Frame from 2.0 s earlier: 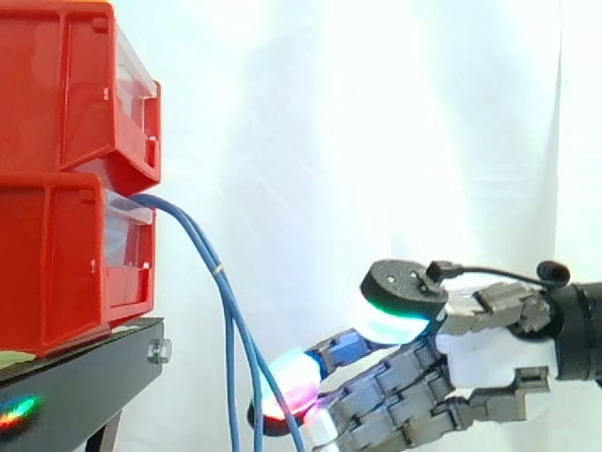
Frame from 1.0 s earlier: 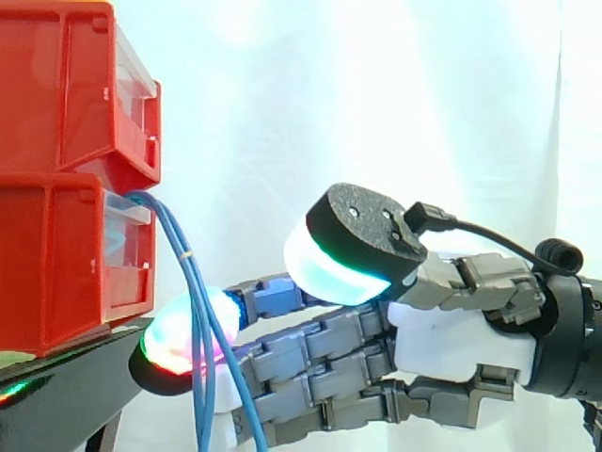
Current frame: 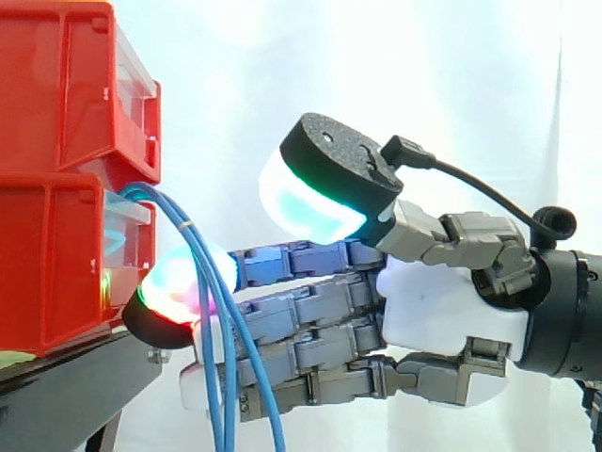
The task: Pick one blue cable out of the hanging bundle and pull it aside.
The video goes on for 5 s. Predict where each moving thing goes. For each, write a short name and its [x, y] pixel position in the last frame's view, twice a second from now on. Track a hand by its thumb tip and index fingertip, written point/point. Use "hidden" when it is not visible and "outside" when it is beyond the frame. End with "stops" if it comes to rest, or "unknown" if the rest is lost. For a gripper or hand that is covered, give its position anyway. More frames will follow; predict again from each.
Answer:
blue cable: [215, 292] [207, 300] [201, 294] [198, 286] [203, 299] [219, 295] [244, 287] [253, 272] [250, 268] [296, 254] [290, 252]
blue cable: [215, 297] [205, 303] [197, 299] [193, 293] [198, 303] [214, 300] [239, 293] [249, 277] [246, 271] [278, 268] [277, 266]
blue cable with yellow tie: [204, 299] [195, 305] [188, 301] [184, 296] [187, 305] [207, 302] [234, 293] [248, 280] [245, 275] [269, 266] [271, 264]
five-fingered robot hand: [282, 205]/[181, 284] [270, 239]/[175, 317] [253, 239]/[166, 310] [239, 226]/[158, 289] [249, 243]/[160, 311] [264, 255]/[174, 317] [274, 229]/[187, 300] [261, 224]/[196, 281] [246, 232]/[198, 277] [280, 235]/[243, 260] [277, 213]/[245, 266]

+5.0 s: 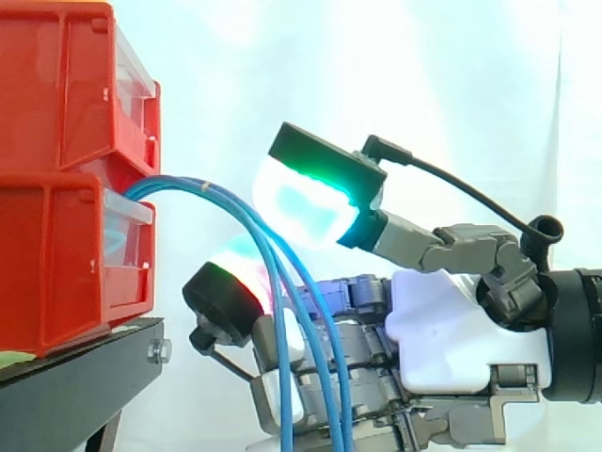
blue cable: [290, 252] [293, 249] [288, 256] [282, 264] [259, 284] [222, 308] [225, 307] [260, 304] [285, 293] [308, 280] [331, 266]
blue cable: [277, 266] [279, 260] [279, 268] [272, 275] [250, 294] [216, 314] [218, 314] [250, 311] [275, 297] [300, 280] [325, 264]
blue cable with yellow tie: [271, 264] [272, 258] [270, 274] [264, 281] [232, 292] [198, 309] [199, 307] [218, 304] [213, 305] [202, 307] [191, 310]
five-fingered robot hand: [277, 213]/[245, 266] [267, 205]/[241, 254] [280, 221]/[258, 242] [282, 239]/[257, 242] [286, 279]/[254, 316] [279, 335]/[226, 427] [258, 323]/[190, 424] [269, 277]/[212, 391] [284, 260]/[238, 352] [300, 250]/[266, 313] [316, 241]/[293, 273]

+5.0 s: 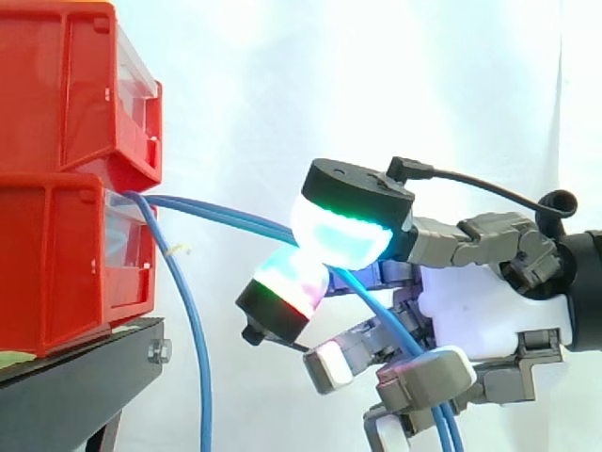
blue cable: [331, 266] [331, 267] [331, 270] [328, 273] [327, 270] [335, 261] [341, 243] [336, 226] [333, 232] [328, 238] [325, 246]
blue cable: [325, 264] [325, 264] [325, 269] [322, 273] [322, 270] [331, 260] [336, 241] [332, 224] [330, 231] [326, 238] [322, 246]
five-fingered robot hand: [316, 241]/[293, 273] [316, 241]/[293, 276] [319, 224]/[288, 281] [318, 223]/[281, 286] [312, 234]/[281, 280] [314, 227]/[289, 268] [327, 217]/[300, 250] [335, 203]/[300, 231] [334, 211]/[298, 238] [333, 221]/[298, 250] [334, 231]/[296, 259]

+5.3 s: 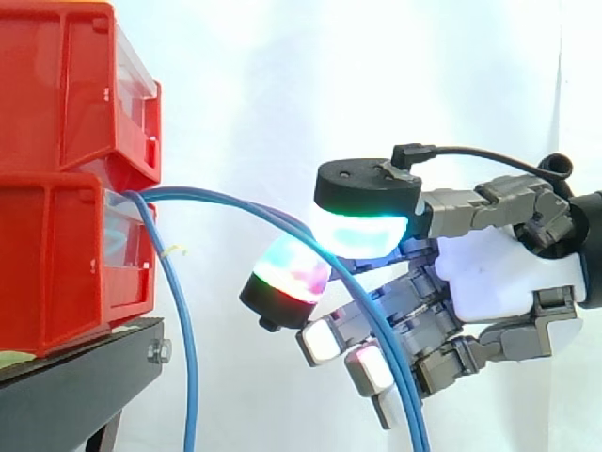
blue cable: [323, 250] [321, 244] [316, 256] [327, 248] [339, 247] [341, 245] [339, 258] [338, 272] [351, 277] [371, 275] [382, 268]
blue cable: [320, 250] [315, 245] [305, 263] [308, 261] [317, 268] [319, 268] [277, 282] [234, 296] [218, 301] [213, 301] [209, 301]
five-fingered robot hand: [335, 237]/[295, 264] [332, 234]/[297, 261] [345, 264]/[293, 273] [342, 208]/[306, 266] [346, 202]/[314, 258] [339, 222]/[314, 256] [353, 247]/[323, 278] [367, 271]/[331, 300] [385, 278]/[348, 307] [392, 267]/[355, 296] [389, 250]/[348, 277]

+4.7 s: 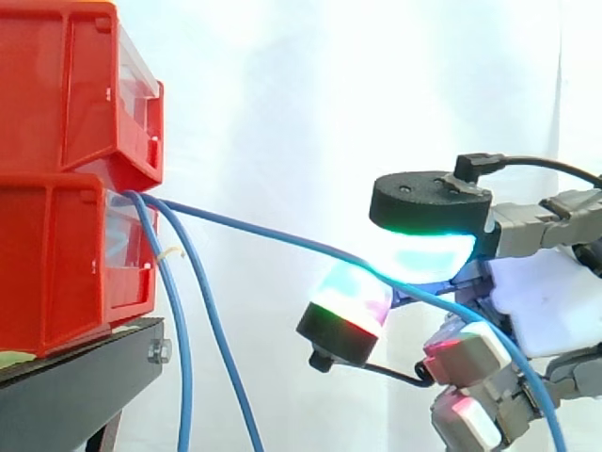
blue cable: [378, 274] [385, 267] [391, 269] [389, 273] [384, 276] [381, 276] [381, 280] [387, 278] [386, 271] [393, 259] [388, 272]
five-fingered robot hand: [391, 260]/[354, 290] [387, 246]/[346, 273] [384, 245]/[347, 275] [384, 249]/[350, 284] [384, 256]/[361, 299] [384, 247]/[391, 316] [386, 241]/[406, 326] [378, 226]/[395, 318] [373, 224]/[384, 298] [373, 211]/[384, 282] [376, 224]/[382, 298]

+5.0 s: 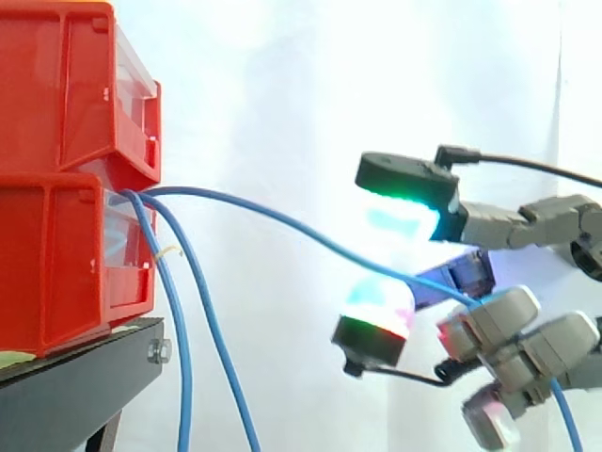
blue cable: [388, 272] [386, 243] [384, 248] [381, 257] [377, 265] [374, 272] [380, 261] [387, 249] [391, 228] [391, 200] [391, 171]
five-fingered robot hand: [376, 224]/[382, 298] [365, 191]/[366, 264] [371, 201]/[366, 271] [375, 214]/[368, 284] [373, 234]/[370, 295] [369, 256]/[371, 305] [364, 240]/[372, 290] [361, 203]/[378, 278] [358, 181]/[377, 255] [351, 163]/[370, 223] [344, 145]/[363, 191]

